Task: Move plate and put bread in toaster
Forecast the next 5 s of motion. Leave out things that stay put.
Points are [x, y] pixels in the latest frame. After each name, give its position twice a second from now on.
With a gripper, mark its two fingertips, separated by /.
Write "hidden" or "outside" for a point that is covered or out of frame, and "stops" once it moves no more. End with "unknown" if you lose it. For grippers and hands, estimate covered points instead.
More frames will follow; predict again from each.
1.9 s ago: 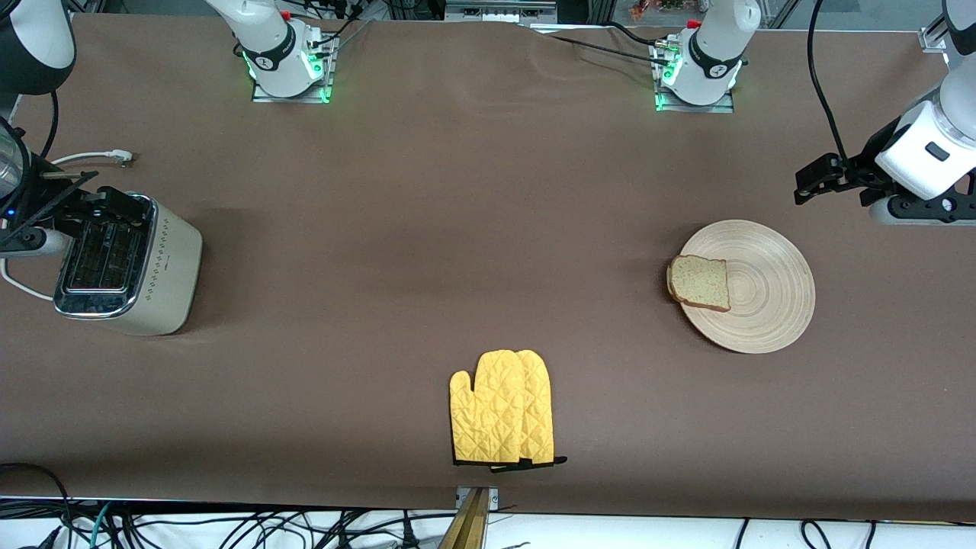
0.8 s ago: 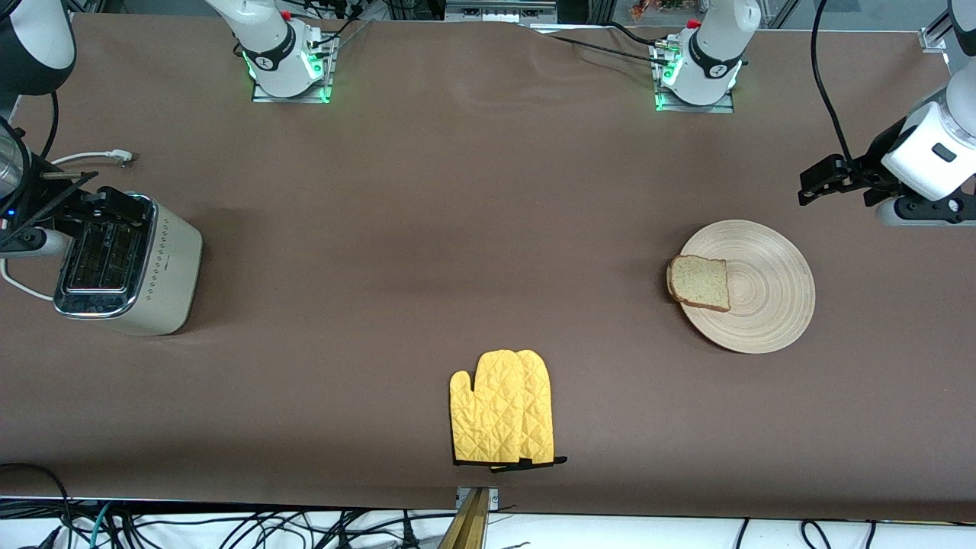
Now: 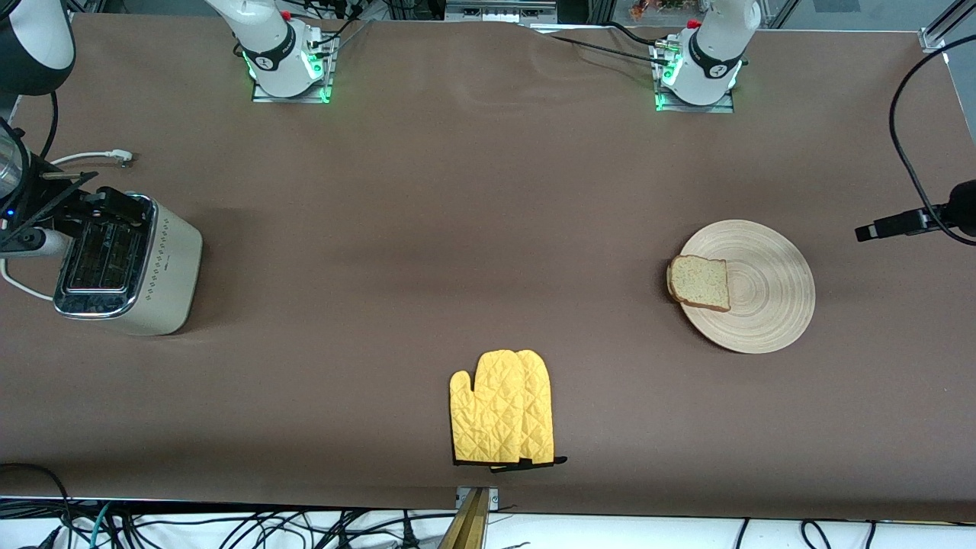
round wooden plate: [746, 287] [746, 287] [746, 287] [746, 287] [743, 286] [738, 285] [701, 281] [602, 263] [530, 275] [503, 288] [490, 297]
slice of bread: [698, 282] [698, 282] [698, 282] [698, 282] [697, 278] [692, 268] [659, 254] [568, 230] [497, 246] [470, 264] [456, 277]
robot's left gripper: [858, 234]/[896, 227] [873, 243]/[892, 247] [849, 251]/[853, 260] [813, 261]/[811, 267] [798, 273]/[799, 277] [792, 277]/[792, 279] [765, 281]/[764, 282] [651, 274]/[651, 275] [586, 284]/[586, 286] [542, 296]/[544, 296] [541, 295]/[548, 297]
robot's right gripper: [84, 232]/[142, 229] [84, 233]/[142, 229] [84, 233]/[143, 229] [86, 234]/[144, 231] [86, 234]/[145, 231] [86, 234]/[144, 231] [88, 235]/[146, 232] [122, 247]/[177, 242] [130, 249]/[184, 243] [172, 253]/[219, 246] [239, 264]/[274, 259]

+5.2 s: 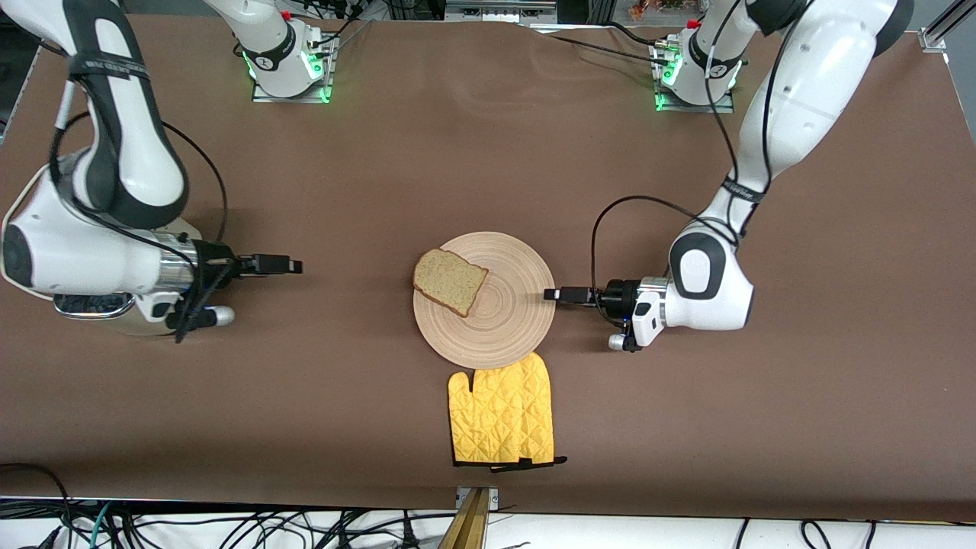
slice of bread: [451, 282] [451, 282] [451, 282] [451, 282] [451, 282] [451, 283] [449, 283] [360, 269] [246, 251] [167, 241] [103, 234]
robot's left gripper: [546, 293]/[560, 296] [612, 265]/[650, 276] [700, 267]/[753, 281] [796, 220]/[856, 229] [805, 208]/[870, 214] [807, 202]/[870, 207] [809, 202]/[873, 206] [808, 200]/[871, 204] [801, 200]/[863, 205] [794, 206]/[856, 212] [794, 206]/[856, 212]
robot's right gripper: [265, 270]/[298, 266] [340, 275]/[374, 275] [385, 267]/[418, 270] [410, 261]/[442, 270] [412, 265]/[433, 273] [423, 268]/[427, 269] [424, 268]/[427, 269] [364, 259]/[367, 260] [233, 245]/[236, 245] [95, 217]/[98, 217] [21, 207]/[26, 206]

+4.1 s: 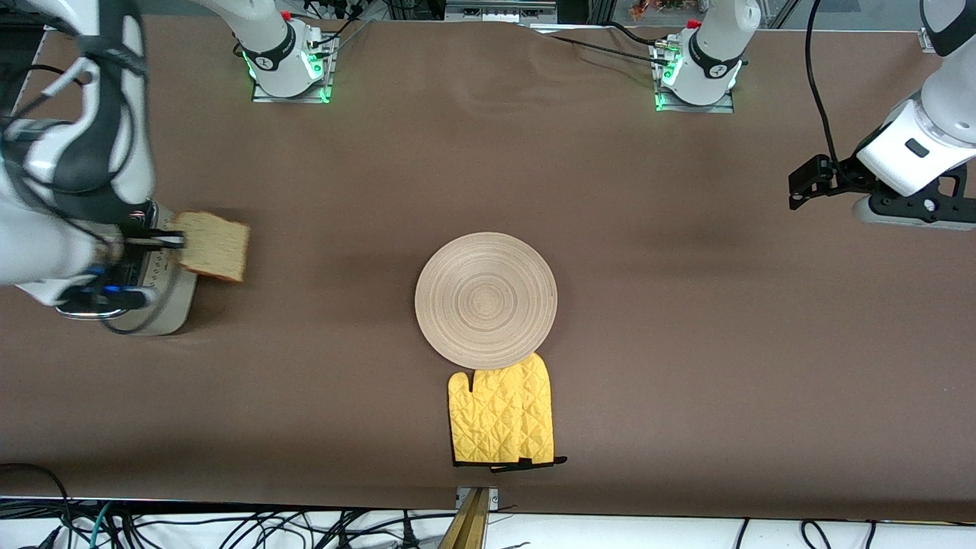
slice of bread: [212, 246] [148, 239] [84, 232] [51, 235] [54, 246] [73, 255] [87, 252] stops
robot's right gripper: [182, 239]/[185, 239] [74, 211]/[78, 211] [9, 209]/[14, 209] outside/[5, 227] [4, 238]/[9, 238] [46, 255]/[51, 255] [39, 259]/[75, 262] [36, 273]/[95, 275] [121, 284]/[178, 274] [131, 283]/[190, 265] [95, 249]/[156, 230]

